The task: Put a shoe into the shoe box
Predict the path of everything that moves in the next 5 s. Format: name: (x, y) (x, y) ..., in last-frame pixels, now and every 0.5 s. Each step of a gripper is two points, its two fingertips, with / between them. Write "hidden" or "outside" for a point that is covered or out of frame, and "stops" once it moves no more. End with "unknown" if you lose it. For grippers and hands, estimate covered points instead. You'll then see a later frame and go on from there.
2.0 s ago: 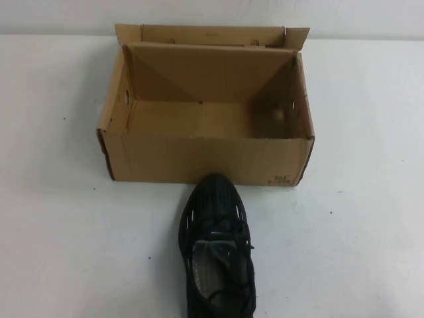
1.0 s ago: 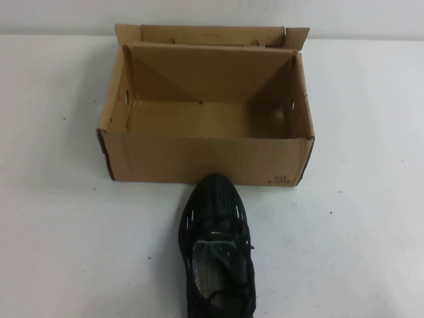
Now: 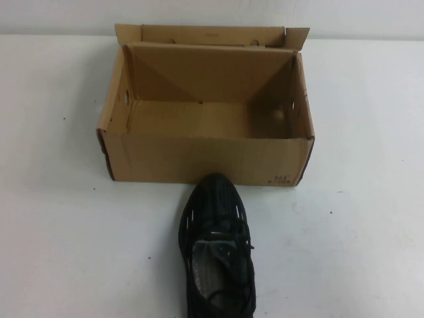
black sneaker: (217, 252) (217, 252) (217, 252) (217, 252) (217, 252) (217, 252) (217, 252) (217, 252) (218, 248) (210, 251) (185, 235)
robot's left gripper: outside outside outside outside outside outside outside outside outside outside (52, 254)/(63, 260)
robot's right gripper: outside outside outside outside outside (346, 156)/(346, 156) (239, 235)/(243, 218) (210, 253)/(214, 218) (205, 240)/(205, 224) (197, 236)/(197, 234) (179, 211)/(180, 208)

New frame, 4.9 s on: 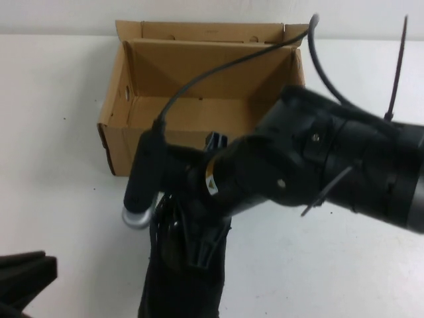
black sneaker: (188, 244) (164, 176) (145, 177) (126, 179) (124, 187) (125, 198) (127, 204) (119, 170) (114, 136) (130, 146) (137, 163)
robot's left gripper: (49, 263)/(53, 265) (31, 186)/(80, 229) (53, 164)/(96, 205) (69, 155)/(108, 191) (99, 171)/(104, 176) (102, 178)/(107, 183) (113, 194)/(117, 201) (105, 153)/(107, 160) (90, 92)/(92, 98) (134, 125)/(136, 131) (110, 130)/(112, 137)
robot's right gripper: (180, 218)/(181, 216) (177, 126)/(178, 124) (154, 114)/(156, 113) (139, 131)/(141, 129) (140, 135)/(142, 133) (104, 145)/(136, 119) (138, 64)/(160, 15) (222, 35)/(234, 2) (233, 99)/(240, 67) (231, 121)/(237, 94) (191, 177)/(196, 128)

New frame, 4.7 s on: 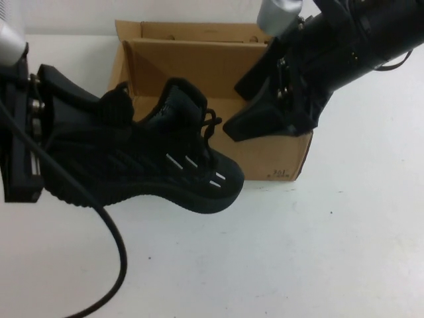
black sneaker: (140, 157) (135, 167) (131, 177) (126, 187) (205, 174) (210, 107) (211, 84) (210, 92) (212, 97) (215, 104) (215, 98)
robot's left gripper: (127, 123)/(129, 129) (100, 137)/(102, 145) (114, 152)/(116, 161) (111, 153)/(114, 165) (60, 77)/(96, 105) (19, 113)/(19, 113) (19, 120)/(20, 120) (20, 122)/(20, 122) (20, 122)/(20, 122) (0, 128)/(0, 128) outside
robot's right gripper: (230, 131)/(239, 99) (185, 186)/(189, 133) (169, 170)/(170, 142) (172, 159)/(172, 156) (223, 152)/(224, 150) (212, 49)/(214, 47) (209, 76)/(210, 74) (211, 79)/(213, 77) (207, 76)/(215, 65) (234, 10)/(235, 9) outside

